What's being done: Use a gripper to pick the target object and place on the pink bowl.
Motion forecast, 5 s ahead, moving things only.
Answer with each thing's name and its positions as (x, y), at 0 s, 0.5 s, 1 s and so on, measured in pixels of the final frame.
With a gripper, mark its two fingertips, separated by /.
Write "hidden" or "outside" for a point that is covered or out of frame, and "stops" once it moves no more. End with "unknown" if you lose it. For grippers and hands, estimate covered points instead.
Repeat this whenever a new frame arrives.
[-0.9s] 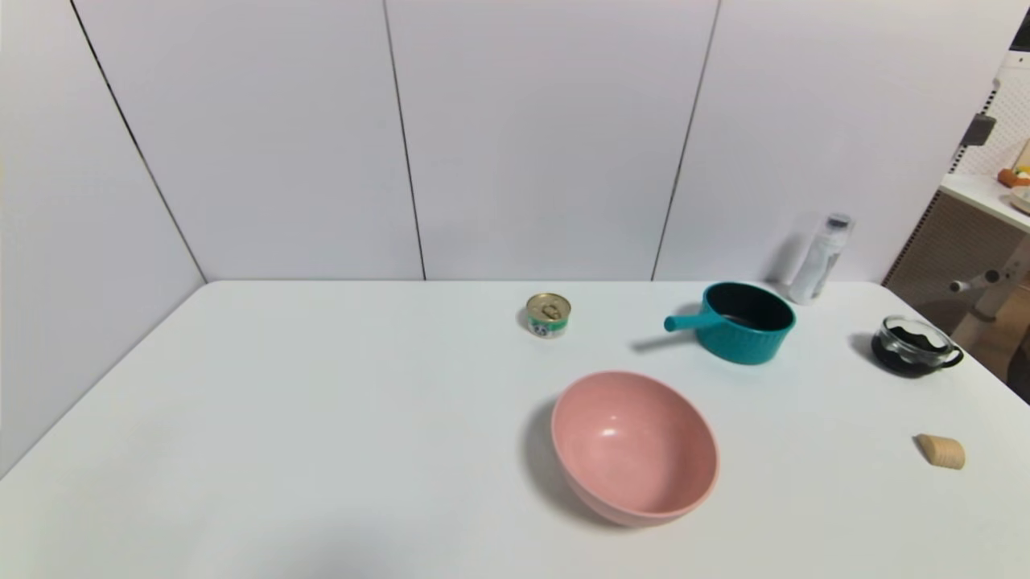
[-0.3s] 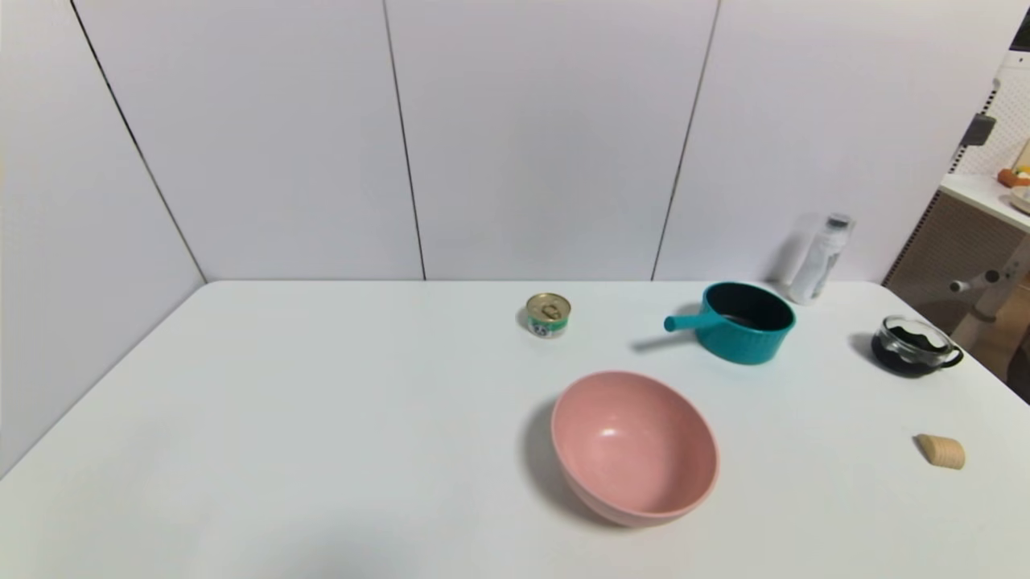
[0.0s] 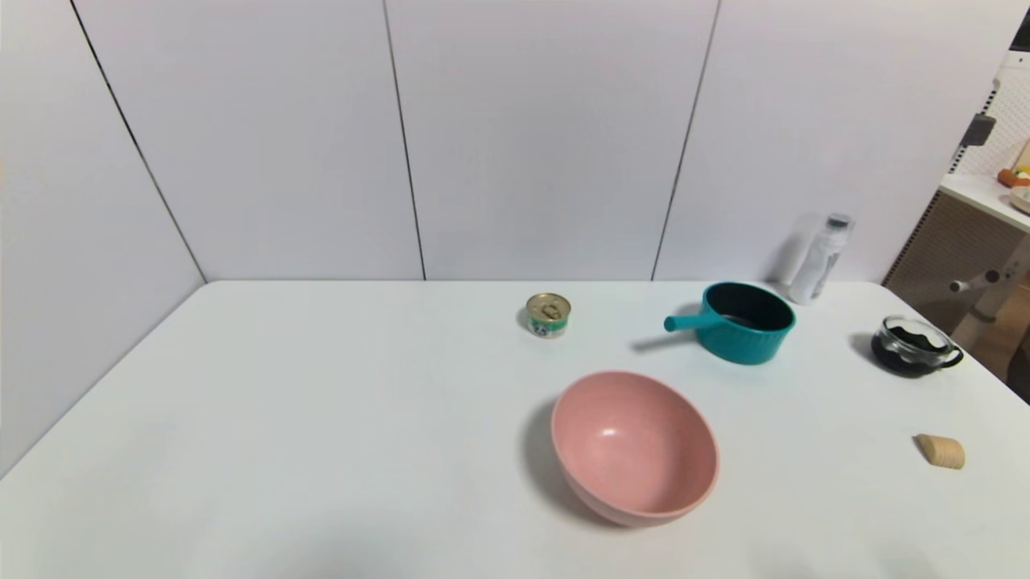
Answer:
teal saucepan: (742, 322) (742, 322) (742, 322) (742, 322) (742, 322) (742, 322) (742, 322) (740, 323) (749, 317) (765, 277) (752, 261)
robot's right gripper: outside (956, 198)/outside (806, 250)/(892, 273) (763, 288)/(840, 314) (743, 304)/(815, 328) (737, 315)/(807, 337) (751, 319)/(795, 333) (770, 328)/(773, 329) (783, 321)/(786, 322) (803, 282)/(807, 283) (790, 242)/(794, 243)

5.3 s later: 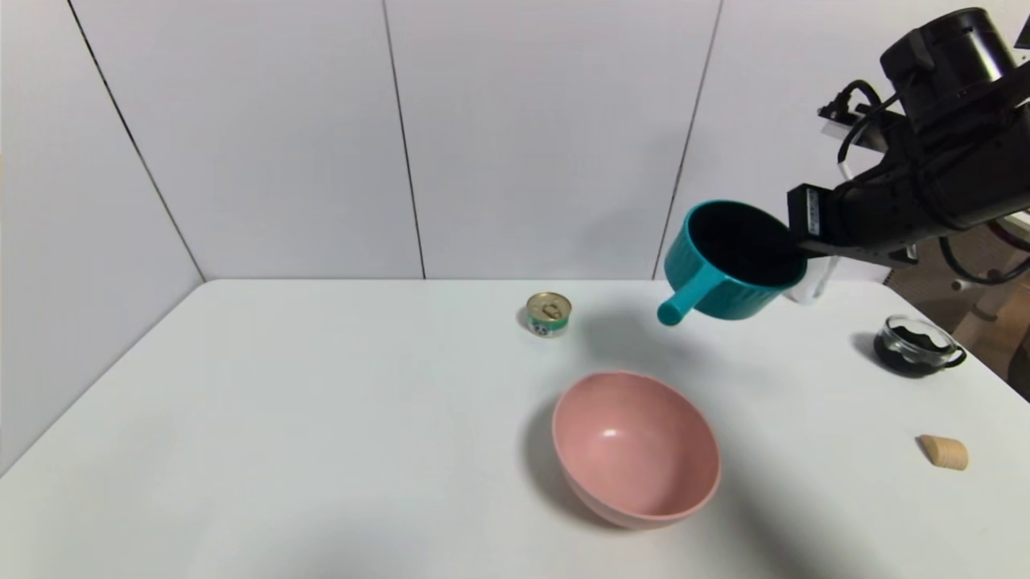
teal saucepan: (732, 262) (707, 342) (661, 378) (649, 411) (643, 436) (637, 460) stops
robot's right gripper: (768, 259)/(772, 259) (738, 327)/(742, 327) (694, 355)/(698, 354) (678, 383)/(682, 382) (650, 385)/(686, 379) (641, 368)/(703, 359) (763, 360)/(837, 340) (923, 510)/(1024, 484) (989, 570)/outside outside outside

